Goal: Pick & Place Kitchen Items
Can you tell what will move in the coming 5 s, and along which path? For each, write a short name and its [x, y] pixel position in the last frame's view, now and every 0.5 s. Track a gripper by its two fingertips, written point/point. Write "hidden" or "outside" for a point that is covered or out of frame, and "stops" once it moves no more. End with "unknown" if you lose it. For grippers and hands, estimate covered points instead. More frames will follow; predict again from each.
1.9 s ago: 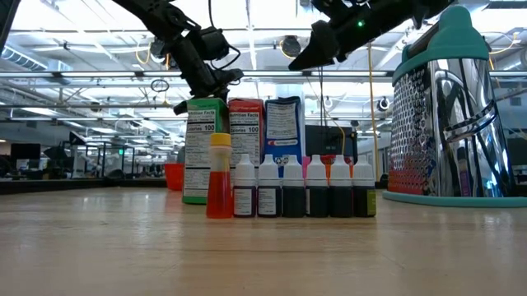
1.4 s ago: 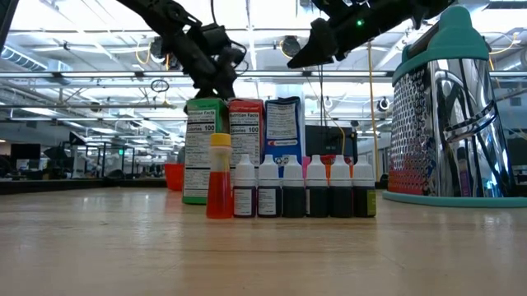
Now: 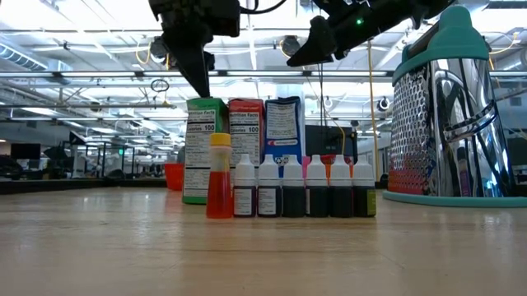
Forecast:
green cereal box: [205, 151] [205, 151] [205, 151] [204, 151] [203, 150] [203, 120] [220, 99] [234, 121] [233, 140] hidden hidden
robot's left gripper: [206, 99]/[202, 90] [218, 106]/[214, 96] [223, 111]/[217, 98] [221, 124]/[214, 110] [213, 121]/[213, 120] [208, 86]/[208, 86] [216, 72]/[216, 72] [229, 95]/[229, 95] [232, 119]/[232, 119] [228, 127]/[230, 125] [225, 123]/[228, 122]

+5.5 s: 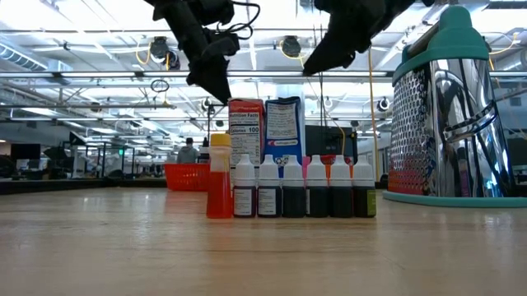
blue cereal box: [283, 150] [282, 150] [282, 150] [281, 150] [280, 150] [285, 148] [291, 125] [295, 72] [293, 70] [290, 69] [284, 66]
robot's left gripper: [228, 104]/[231, 102] [229, 104]/[232, 102] [229, 104]/[232, 102] [229, 104]/[232, 102] [229, 104]/[232, 102] [229, 104]/[232, 102] [229, 104]/[232, 102] [257, 80]/[257, 76] [274, 58]/[273, 54] [273, 59]/[275, 58] [275, 48]/[288, 40]
robot's right gripper: [303, 65]/[304, 70] [292, 82]/[293, 88] [293, 112]/[294, 119] [289, 99]/[290, 109] [284, 110]/[285, 122] [280, 125]/[280, 127] [285, 99]/[285, 99] [301, 47]/[301, 47] stops

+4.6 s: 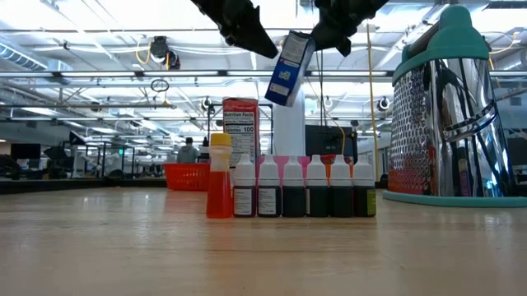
blue cereal box: [290, 68] [282, 66] [275, 63] [272, 65] [270, 75] [272, 91] [281, 116] [281, 142] [280, 155] stops
robot's left gripper: [275, 57]/[277, 54] [275, 49]/[290, 41] [269, 57]/[289, 59] [275, 59]/[282, 60] [270, 73]/[278, 74] [273, 87]/[280, 86] [289, 115]/[296, 113] [284, 138]/[291, 137] [281, 138]/[293, 136] [277, 123]/[289, 120] [258, 113]/[272, 106]
robot's right gripper: [302, 49]/[302, 49] [298, 45]/[298, 45] [289, 40]/[289, 40] [292, 45]/[292, 46] [303, 56]/[305, 59] [322, 59]/[324, 61] [323, 73]/[324, 76] [315, 72]/[317, 75] stops

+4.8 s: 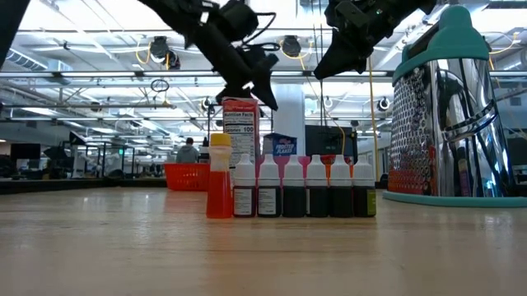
red cereal box: [241, 150] [241, 150] [241, 150] [241, 150] [241, 150] [241, 151] [236, 146] [272, 91] [261, 106] [266, 129] [262, 156]
robot's left gripper: [264, 115]/[277, 109] [252, 103]/[269, 89] [229, 109]/[250, 90] [225, 107]/[250, 86] [224, 118]/[250, 99] [233, 117]/[240, 112] [238, 106]/[238, 106] [267, 60]/[267, 60] [257, 80]/[257, 80] [262, 104]/[262, 104] [261, 132]/[262, 131]
robot's right gripper: [315, 72]/[316, 75] [315, 72]/[316, 75] [315, 72]/[316, 75] [318, 82]/[320, 84] stops

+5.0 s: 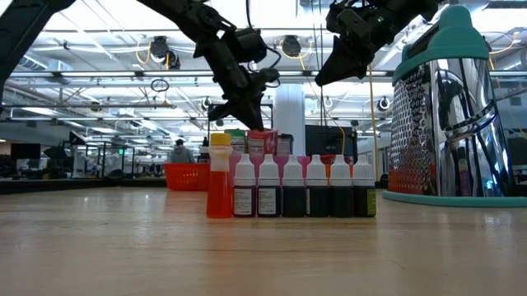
robot's left gripper: [261, 132]/[262, 131] [258, 131]/[268, 123] [259, 74]/[266, 62] [248, 61]/[253, 52] stops
robot's right gripper: [316, 79]/[318, 82] [316, 79]/[318, 82] [316, 79]/[318, 82] [319, 33]/[316, 40] [341, 13]/[332, 22] [350, 52]/[338, 60] [364, 111]/[351, 116] [368, 130]/[356, 133] [375, 153]/[350, 156] [368, 183]/[346, 182] [361, 191]/[348, 189]

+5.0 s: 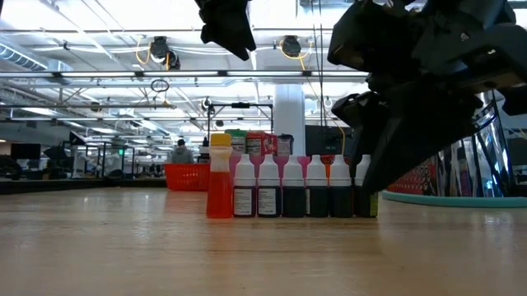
dropper bottle with yellow-green label: [366, 187] [354, 125] [341, 62] hidden hidden hidden hidden hidden [274, 43] [245, 76] [216, 110]
robot's left gripper: [248, 60]/[254, 51] [249, 59]/[255, 50] [262, 46]/[265, 35] [285, 10]/outside [292, 14]/[293, 2] [299, 15]/[301, 3] [298, 19]/[299, 16] [297, 25]/[298, 22] [277, 53]/[278, 51] [244, 82]/[245, 82] [208, 118]/[211, 118]
robot's right gripper: [361, 191]/[348, 189] [357, 166]/[351, 165] [332, 51]/[330, 54] [311, 1]/[311, 6] outside outside outside/[290, 1] outside/[292, 6] [309, 8]/[309, 16] [325, 16]/[324, 25] [328, 11]/[326, 21]

